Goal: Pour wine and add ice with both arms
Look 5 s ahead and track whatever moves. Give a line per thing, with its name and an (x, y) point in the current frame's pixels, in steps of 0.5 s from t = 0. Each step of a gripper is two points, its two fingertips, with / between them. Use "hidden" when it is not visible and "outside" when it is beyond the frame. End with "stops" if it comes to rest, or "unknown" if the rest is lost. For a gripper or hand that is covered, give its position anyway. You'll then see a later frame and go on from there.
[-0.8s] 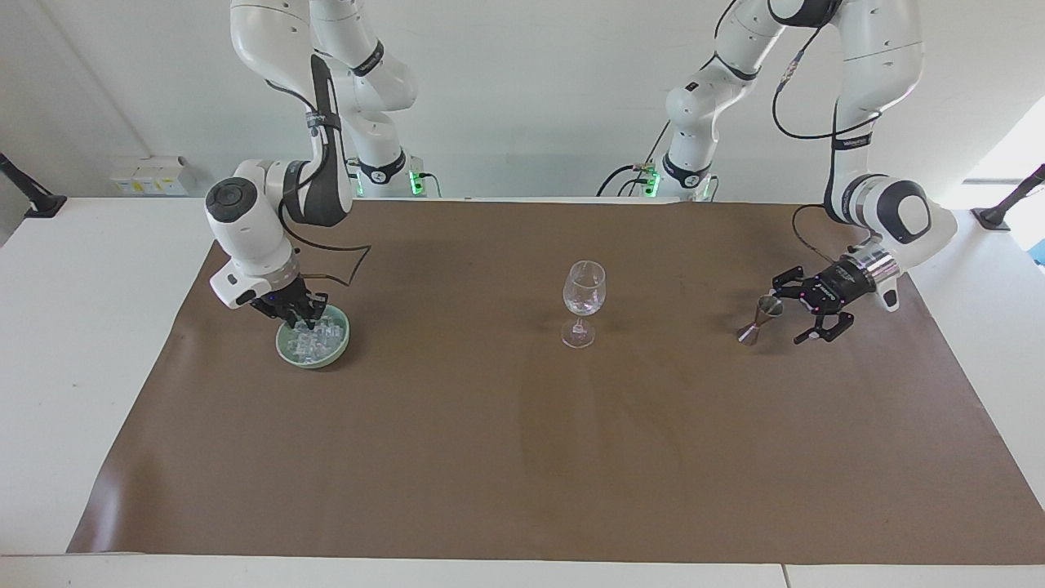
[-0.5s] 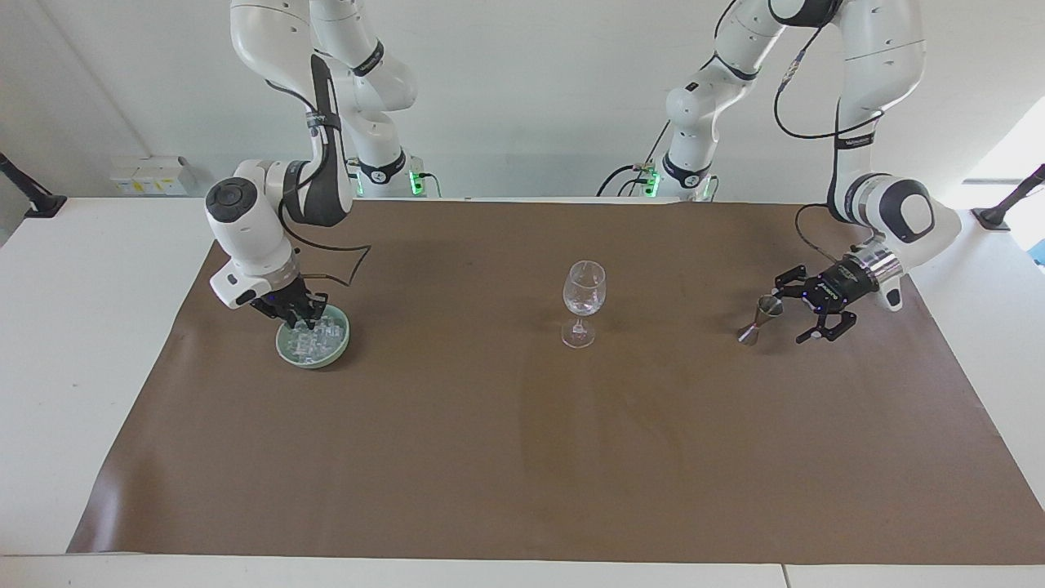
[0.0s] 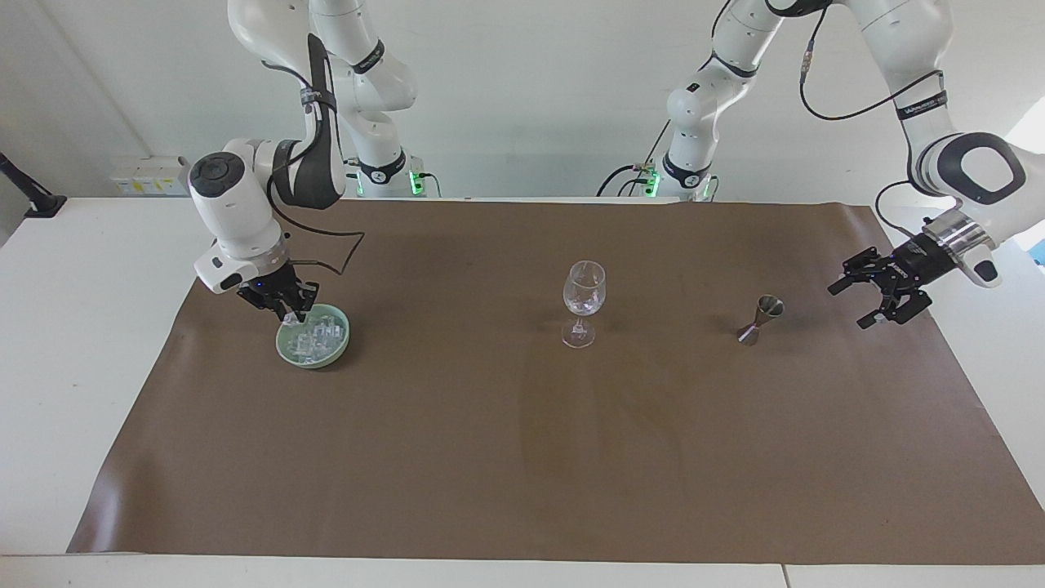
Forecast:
clear ice cube: (291, 319) (301, 307) (328, 283) (392, 255) (460, 243) (503, 239) (550, 241) (590, 249) (590, 254) (584, 285) (581, 301)
robot's left gripper: (861, 324)/(833, 294) (877, 313)/(856, 285) (846, 276)/(845, 255) (816, 248)/(842, 235) (816, 238)/(861, 232) (810, 234)/(860, 230) (795, 222)/(847, 221) (801, 224)/(856, 222) (805, 221)/(862, 220) (803, 219)/(860, 218) (794, 214)/(851, 215)
robot's right gripper: (285, 318)/(301, 318) (282, 306)/(299, 306) (319, 285)/(338, 285) (386, 249)/(406, 247) (461, 247)/(479, 242) (540, 237)/(556, 234) (573, 245)/(589, 243) (585, 251)/(601, 249) (585, 255)/(600, 252) (578, 255)/(605, 251) (573, 254)/(608, 249)

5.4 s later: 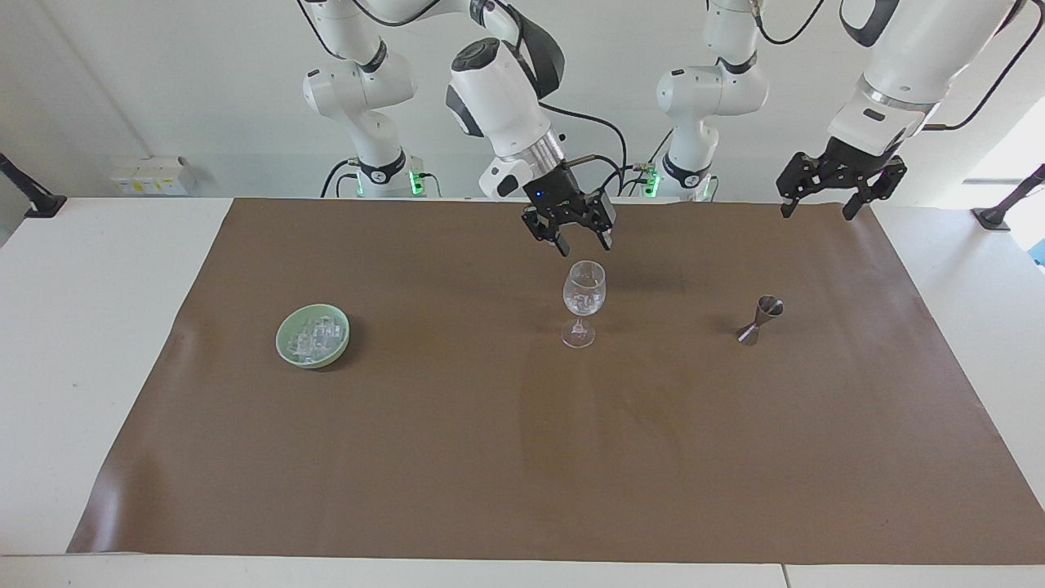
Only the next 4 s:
robot's right gripper: (568, 254)/(607, 248) (494, 229)/(542, 226) (416, 200)/(468, 202) (373, 194)/(426, 196) (346, 182)/(401, 183) (286, 150)/(344, 151) (259, 155)/(320, 158) (253, 166)/(314, 170) (260, 168)/(321, 170)

